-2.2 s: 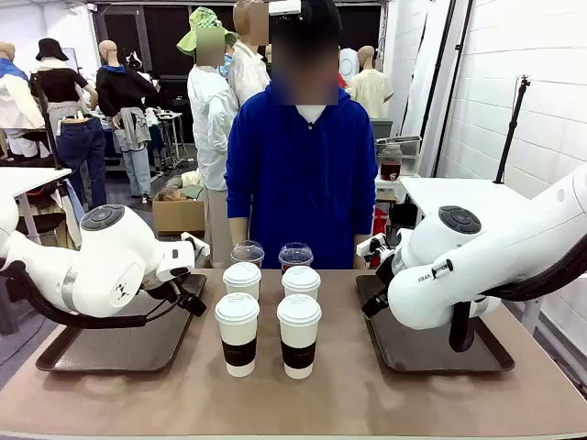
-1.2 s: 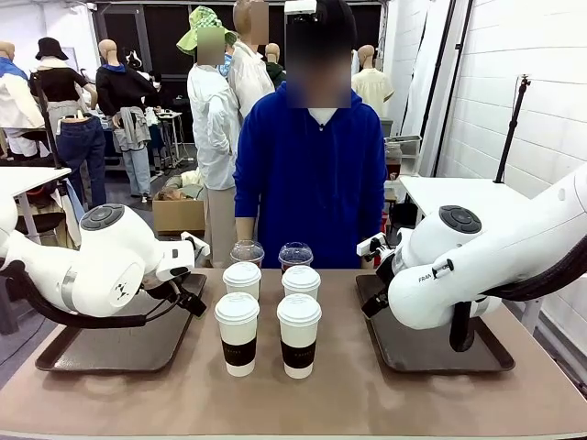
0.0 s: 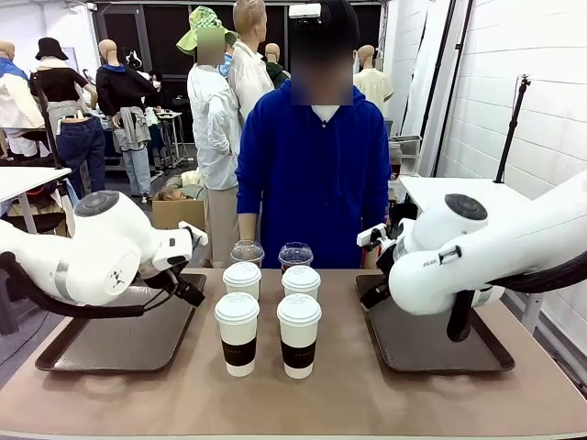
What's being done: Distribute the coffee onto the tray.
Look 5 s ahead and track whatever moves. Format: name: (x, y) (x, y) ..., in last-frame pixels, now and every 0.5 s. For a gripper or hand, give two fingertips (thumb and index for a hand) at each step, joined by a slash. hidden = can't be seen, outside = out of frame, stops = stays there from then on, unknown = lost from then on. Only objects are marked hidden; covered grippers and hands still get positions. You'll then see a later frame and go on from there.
white lidded paper cup: (243, 298) (243, 298) (243, 298) (243, 298) (243, 298) (243, 298) (243, 298) (243, 298) (243, 298) (243, 298) (232, 288)
hand on the left: (253, 262)/(249, 271) (254, 263)/(249, 272) (255, 263)/(250, 272) (252, 263)/(248, 273) (249, 264)/(245, 273) (248, 260)/(242, 269) (246, 249)/(237, 259) (247, 246)/(233, 257) (252, 252)/(232, 267) (257, 259)/(231, 277) (250, 254)/(220, 271)
robot's left gripper: (204, 309)/(178, 293) (194, 271)/(167, 255) (190, 255)/(163, 238) (186, 249)/(165, 230) (189, 245)/(179, 226) stops
robot's right gripper: (390, 291)/(364, 307) (399, 250)/(375, 266) (401, 235)/(378, 252) (401, 223)/(381, 240) (393, 215)/(381, 232) stops

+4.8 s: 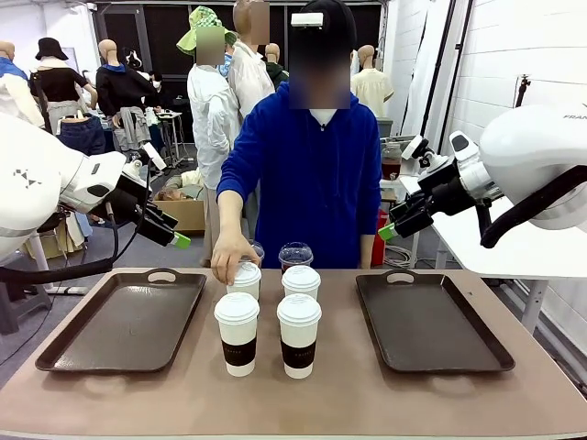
white lidded paper cup: (243, 298) (216, 273) (189, 247) (151, 237) (114, 266) (94, 295) (88, 305) (83, 311) stops
hand on the left: (260, 263)/(230, 283) (235, 239)/(204, 253) (211, 216)/(177, 222) (176, 207)/(142, 208) (135, 234)/(99, 236) (115, 261)/(78, 260) (114, 266)/(73, 262) (116, 264)/(72, 259) (180, 254)/(160, 251) (224, 263)/(216, 268) (238, 264)/(232, 273)
robot's right gripper: (392, 216)/(380, 234) (392, 216)/(380, 234) (394, 214)/(382, 232) (397, 197)/(388, 212) (392, 189)/(388, 202) (382, 196)/(379, 207) (378, 200)/(375, 210) (378, 200)/(375, 210) (377, 202)/(375, 212) (369, 229)/(368, 242) (370, 260)/(372, 273)

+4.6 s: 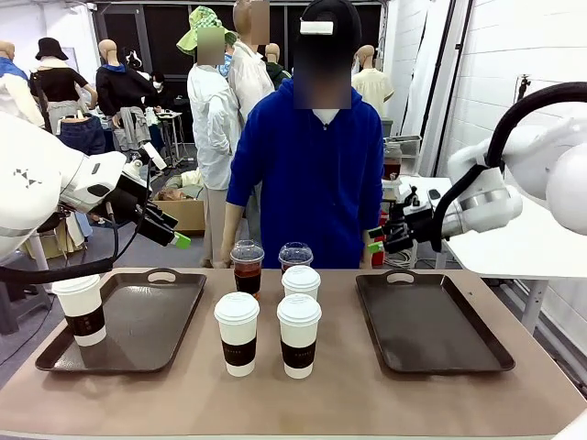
white lidded paper cup: (300, 302) (300, 302) (300, 302) (300, 302) (300, 302) (300, 302) (300, 302) (302, 297) (302, 270) (282, 206) (273, 195)
hand on the left: (232, 266)/(226, 273) (239, 264)/(233, 273) (247, 262)/(241, 272) (235, 265)/(229, 274) (232, 265)/(227, 275) (233, 263)/(228, 273) (234, 261)/(229, 272) (235, 255)/(228, 266) (242, 229)/(231, 240) (261, 170)/(250, 183) (271, 162)/(261, 180)
hand on the right: (360, 271)/(365, 281) (354, 269)/(358, 279) (347, 267)/(351, 277) (370, 226)/(378, 237) (349, 179)/(356, 200) (292, 245)/(305, 264) (289, 265)/(302, 289) (291, 261)/(303, 284) (292, 234)/(304, 253) (276, 173)/(288, 186) (268, 163)/(273, 176)
robot's right gripper: (369, 236)/(368, 248) (371, 265)/(373, 278) (371, 276)/(375, 288) (371, 268)/(373, 279) (366, 264)/(368, 275) (342, 261)/(343, 272) (325, 267)/(325, 277) (341, 264)/(341, 274) (360, 272)/(365, 283) (366, 270)/(371, 280) (366, 270)/(371, 281)

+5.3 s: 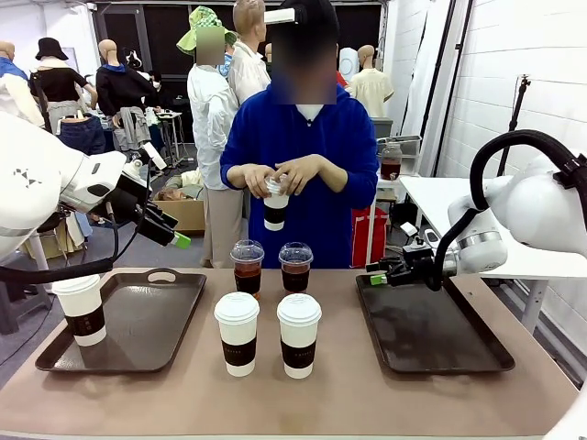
white lidded paper cup: (276, 202) (245, 204) (191, 228) (148, 250) (106, 271) (103, 281) stops
hand on the left: (276, 174)/(266, 194) (245, 177)/(230, 190) (204, 200)/(176, 208) (163, 222)/(131, 224) (122, 244)/(86, 241) (118, 260)/(83, 254) (136, 251)/(94, 239) (208, 252)/(188, 254) (242, 254)/(235, 264) (244, 255)/(238, 265) (248, 254)/(242, 265)
hand on the right: (276, 166)/(274, 179) (322, 236)/(333, 247) (349, 266)/(355, 277) (348, 265)/(353, 275) (347, 263)/(351, 274) (347, 262)/(351, 273) (351, 263)/(356, 274) (360, 268)/(365, 278) (364, 272)/(368, 282) (363, 274)/(367, 284) (360, 277)/(365, 287)
robot's right gripper: (366, 270)/(371, 281) (366, 270)/(371, 281) (365, 270)/(369, 281) (343, 266)/(346, 277) (332, 267)/(335, 278) (333, 267)/(335, 278) (322, 270)/(325, 282) (310, 271)/(314, 283) (305, 271)/(308, 283) (300, 272)/(304, 284) (292, 273)/(296, 285)

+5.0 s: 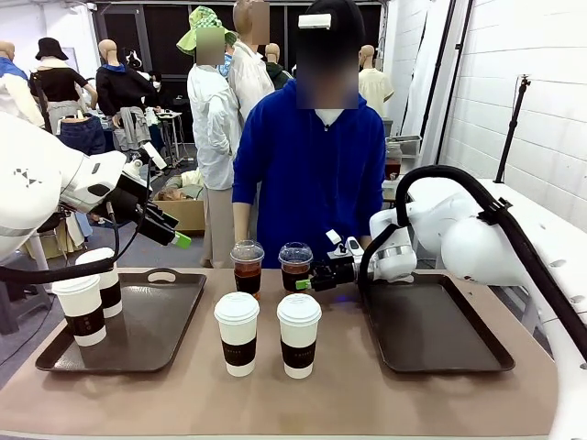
white lidded paper cup: (299, 335) (299, 335) (299, 335) (299, 335) (299, 335) (299, 335) (299, 335) (299, 335) (306, 284) (239, 261) (173, 238)
clear iced coffee cup: (295, 272) (294, 272) (296, 265) (332, 229) (369, 245) (383, 265) (383, 266) (402, 287) (413, 307) (413, 311) (414, 314)
hand on the left: (248, 254)/(242, 265) (249, 255)/(243, 266) (249, 257)/(243, 268) (210, 254)/(200, 261) (233, 203)/(216, 218) (302, 273)/(293, 286) (315, 295)/(305, 313) (314, 292)/(305, 319) (318, 243)/(310, 254) (254, 225)/(237, 232) (189, 208)/(165, 210)
hand on the right: (360, 277)/(365, 287) outside (361, 278)/(366, 288) (360, 276)/(365, 286) (359, 273)/(363, 283) (357, 268)/(361, 278) (357, 265)/(361, 276) (359, 263)/(363, 273) (359, 264)/(363, 274) (363, 268)/(367, 278) (367, 272)/(372, 282)
robot's right gripper: (292, 273)/(296, 285) (288, 276)/(291, 284) (291, 267)/(294, 274) (321, 233)/(326, 239) (358, 250)/(365, 256) (373, 269)/(380, 276) (373, 270)/(380, 277) (390, 290)/(398, 299) (401, 309)/(409, 320) (401, 315)/(409, 327) (400, 317)/(408, 329)

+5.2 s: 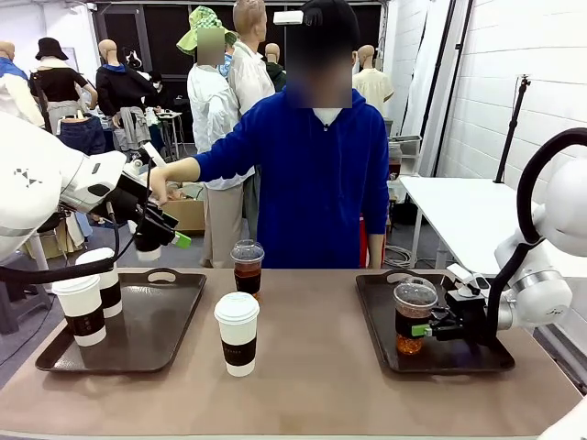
white lidded paper cup: (146, 228) (123, 255) (116, 264) stops
hand on the left: (163, 201)/(136, 202) (138, 227)/(106, 227) (136, 242)/(102, 240) (190, 251)/(169, 255) (244, 260)/(237, 269) (251, 262)/(247, 272) (250, 265)/(246, 274) (248, 264)/(243, 273) (224, 272)/(216, 280) (200, 280)/(189, 288) (181, 286)/(168, 293)
hand on the right: (369, 273)/(373, 283) (366, 272)/(371, 282) (367, 272)/(371, 282) (365, 273)/(370, 283) (364, 274)/(368, 284) (361, 273)/(366, 283) (360, 271)/(365, 281) (357, 271)/(361, 281) (351, 270)/(355, 280) (345, 269)/(350, 279) (340, 268)/(345, 278)
robot's right gripper: (400, 316)/(411, 331) (403, 314)/(416, 331) (417, 311)/(429, 327) (435, 305)/(445, 321) (433, 308)/(444, 324) (436, 288)/(446, 304) (424, 260)/(431, 273) (395, 254)/(400, 265) (372, 256)/(376, 265) stops

